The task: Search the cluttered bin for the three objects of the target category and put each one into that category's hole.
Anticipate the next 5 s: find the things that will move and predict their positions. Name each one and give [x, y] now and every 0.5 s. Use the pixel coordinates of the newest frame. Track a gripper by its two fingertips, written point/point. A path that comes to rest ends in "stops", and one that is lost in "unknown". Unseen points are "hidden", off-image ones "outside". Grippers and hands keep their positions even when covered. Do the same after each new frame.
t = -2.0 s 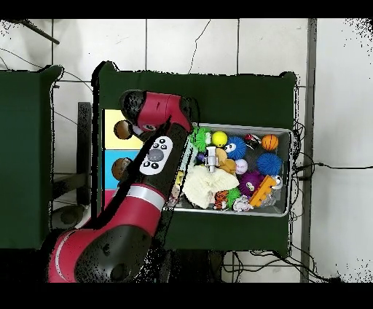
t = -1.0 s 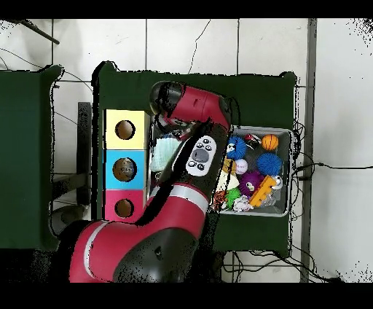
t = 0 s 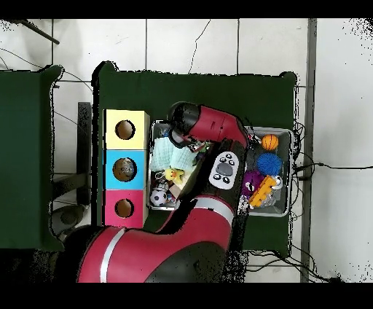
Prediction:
gripper: [190, 140]/[197, 148] [183, 141]/[189, 149] [178, 138]/[185, 146] [175, 136]/[182, 144] [172, 133]/[179, 141] [163, 132]/[170, 140] [158, 130]/[166, 138] [159, 130]/[166, 138] [159, 133]/[167, 141] [162, 139]/[169, 148] [177, 146]/[177, 146]

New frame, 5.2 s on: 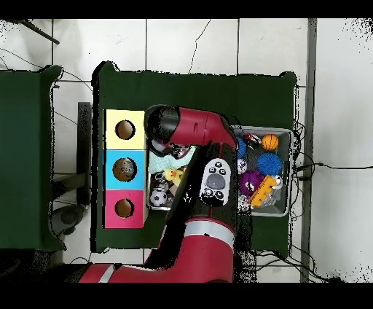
mint green cloth: [171, 157] [171, 157] [172, 156] [172, 155] [171, 155] [171, 155] [170, 155] [170, 154] [185, 155] [211, 156] [254, 168]
gripper: [178, 150]/[178, 150] [178, 146]/[186, 153] [185, 145]/[193, 153] [184, 142]/[191, 150] [176, 143]/[183, 150] [174, 144]/[182, 151] [177, 143]/[184, 150] [181, 146]/[181, 146] [187, 146]/[187, 146] [238, 155]/[238, 155] [281, 172]/[281, 172]

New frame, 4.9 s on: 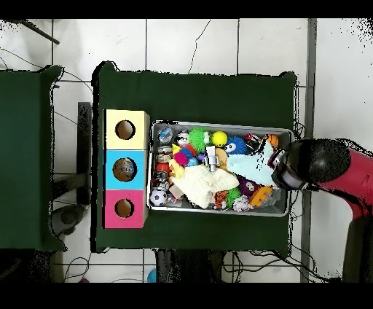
mint green cloth: [254, 166] [256, 174] [257, 175] [258, 176] [258, 176] [258, 176] hidden hidden hidden [258, 176] [258, 176]
gripper: [281, 170]/[281, 170] [266, 180]/[277, 187] [246, 181]/[258, 186] [222, 173]/[234, 177] [197, 164]/[208, 167] [180, 141]/[192, 144] [172, 118]/[184, 122] [174, 113]/[185, 117] [171, 128]/[183, 132] [150, 127]/[161, 130] [147, 122]/[158, 126]

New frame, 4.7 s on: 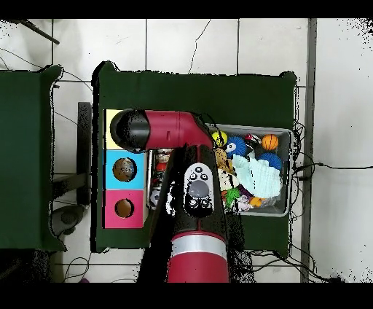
gripper: [145, 124]/[157, 128] [147, 122]/[158, 126] [148, 122]/[160, 126] [163, 123]/[174, 128] [177, 124]/[187, 129] [178, 123]/[188, 128] [177, 124]/[187, 129] [177, 125]/[187, 129] [174, 128]/[184, 133] [164, 129]/[174, 134] [159, 129]/[169, 134]

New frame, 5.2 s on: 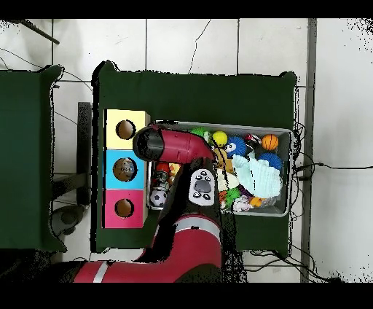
black and white ball: hidden [185, 139] [185, 139] [185, 139] [185, 139] [185, 139] [185, 139] [185, 139] hidden [175, 138] [175, 138]
gripper: [159, 130]/[169, 135] [161, 135]/[171, 140] [162, 133]/[171, 138] [163, 131]/[172, 136] [165, 131]/[174, 135] [166, 131]/[173, 135] [166, 132]/[174, 136] [168, 139]/[175, 143] [167, 136]/[174, 140] [167, 127]/[175, 132] [162, 124]/[171, 130]

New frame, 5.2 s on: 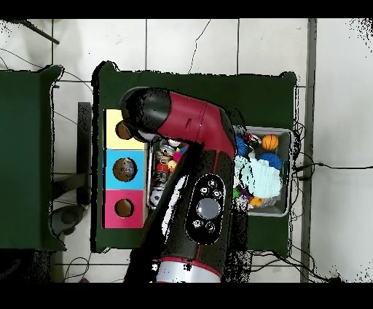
gripper: [162, 123]/[171, 129] [153, 120]/[162, 126] [140, 134]/[150, 140] [137, 146]/[146, 151] [139, 149]/[148, 155] [138, 150]/[147, 155] [135, 150]/[144, 155] [133, 154]/[142, 159] [134, 158]/[143, 163] [132, 160]/[141, 165] [129, 162]/[138, 167]

